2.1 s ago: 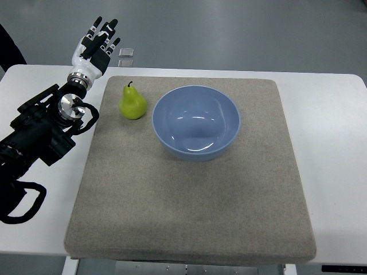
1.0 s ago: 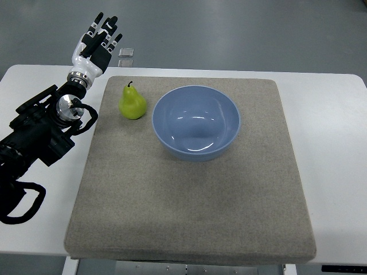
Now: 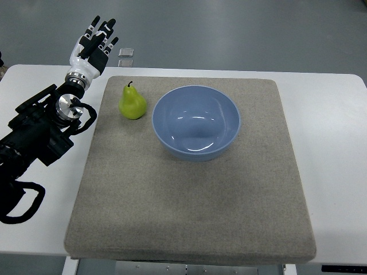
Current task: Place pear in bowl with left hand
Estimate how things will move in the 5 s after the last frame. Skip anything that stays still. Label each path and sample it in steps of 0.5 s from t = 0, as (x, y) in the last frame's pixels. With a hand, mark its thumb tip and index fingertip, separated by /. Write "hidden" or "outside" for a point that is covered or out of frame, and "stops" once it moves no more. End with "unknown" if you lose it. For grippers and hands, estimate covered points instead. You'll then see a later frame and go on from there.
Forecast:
green pear: (133, 104) (133, 104) (133, 104) (133, 104) (133, 104) (133, 104) (133, 104) (133, 104) (132, 104) (134, 101) (146, 72)
black and white robot hand: (114, 19)/(99, 17) (132, 27)/(114, 9) (140, 49)/(133, 16) (134, 74)/(142, 33) (122, 95)/(142, 56) (121, 106)/(146, 70) (126, 116)/(152, 82) (129, 120)/(153, 86) (131, 121)/(153, 92) (134, 119)/(149, 98) (146, 92)/(162, 69)

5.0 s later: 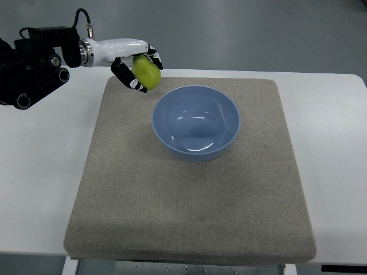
green pear: (146, 72) (175, 81) (195, 95) (206, 112) (205, 116) (204, 118) (202, 126) (201, 131) stops
black and white robot hand: (146, 92)/(162, 69) (173, 101)/(193, 78) (191, 116)/(214, 93) (202, 132)/(225, 110) (201, 135)/(223, 112) (199, 136)/(222, 110) (198, 136)/(228, 102) (187, 104)/(210, 61) (165, 69)/(171, 26) (141, 44)/(130, 8) (128, 34)/(111, 9)

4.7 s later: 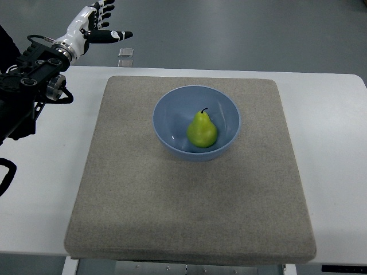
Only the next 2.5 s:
black and white robot hand: (132, 34)/(114, 1) (125, 33)/(109, 15) (117, 32)/(104, 28) (115, 36)/(98, 34) (116, 37)/(98, 35) (126, 33)/(108, 31)

